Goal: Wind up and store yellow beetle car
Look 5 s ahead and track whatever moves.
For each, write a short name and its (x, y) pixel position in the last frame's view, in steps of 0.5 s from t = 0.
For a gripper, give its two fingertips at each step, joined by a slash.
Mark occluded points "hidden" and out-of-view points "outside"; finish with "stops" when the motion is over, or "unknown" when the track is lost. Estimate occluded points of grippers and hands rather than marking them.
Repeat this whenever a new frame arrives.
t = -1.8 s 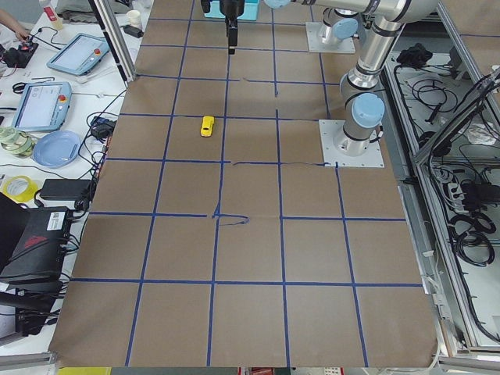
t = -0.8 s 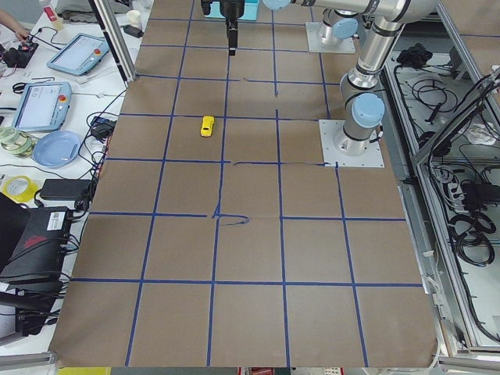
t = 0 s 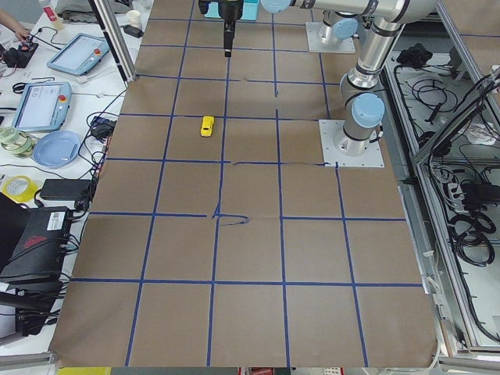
robot's left gripper: (228, 58)/(230, 42) (227, 57)/(230, 42) (229, 55)/(231, 39) (229, 56)/(231, 40) (223, 69)/(230, 53) (212, 89)/(226, 75) (203, 104)/(221, 95) (196, 113)/(216, 112) (199, 118)/(219, 119) (198, 121)/(217, 122) (197, 126)/(216, 126)

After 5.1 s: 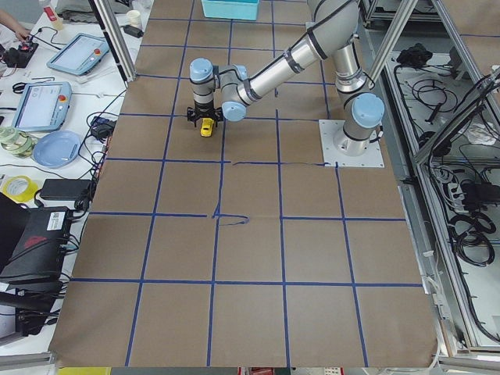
yellow beetle toy car: (207, 126) (207, 126) (207, 126) (207, 126) (206, 127) (206, 129) (205, 133) (205, 136) (205, 140) (204, 148) (204, 156)
robot's left gripper: (197, 127)/(216, 126) (198, 126)/(216, 125) (199, 126)/(216, 125) (200, 125)/(215, 125) (203, 126)/(212, 126) (203, 127)/(212, 127) (201, 132)/(211, 132) (201, 135)/(211, 135) (201, 139)/(210, 139) (200, 147)/(210, 147) (200, 156)/(210, 155)

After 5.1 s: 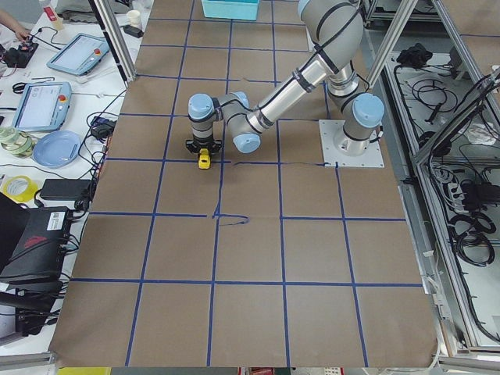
yellow beetle toy car: (204, 158) (204, 158) (205, 158) (205, 157) (205, 157) (205, 157) hidden hidden hidden (209, 95) (209, 72)
robot's left gripper: (201, 157)/(211, 157) (200, 157)/(211, 157) (200, 156)/(211, 156) (201, 156)/(210, 156) (199, 156)/(212, 156) (195, 155)/(216, 155) (201, 169)/(222, 166) (204, 172)/(225, 168) (206, 165)/(226, 161) (203, 156)/(223, 153) (201, 152)/(222, 149)

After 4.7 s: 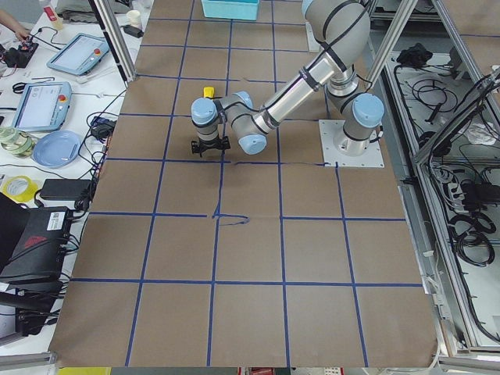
yellow beetle toy car: (209, 95) (210, 54) (211, 27) hidden hidden hidden (211, 23) stops
robot's left gripper: (202, 155)/(223, 152) (201, 146)/(221, 141) (203, 124)/(222, 117) (209, 102)/(227, 92) (217, 85)/(229, 70) (226, 72)/(233, 59) (229, 66)/(233, 52) stops
robot's right gripper: outside outside outside outside outside outside outside (225, 9)/(210, 7) (223, 15)/(208, 14) (220, 19)/(205, 17) (220, 22)/(205, 21)

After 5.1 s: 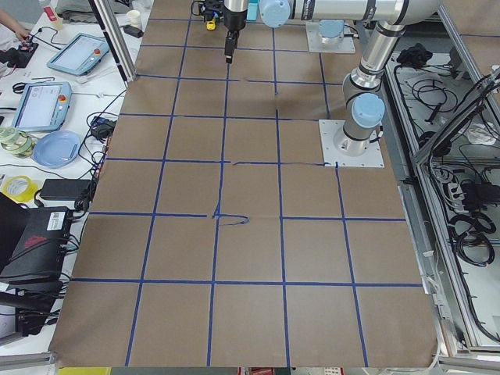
robot's right gripper: (219, 23)/(206, 22) (216, 24)/(209, 24) (214, 20)/(207, 19) (213, 7)/(206, 6) outside outside outside (240, 1)/outside (243, 1)/(233, 0) outside outside

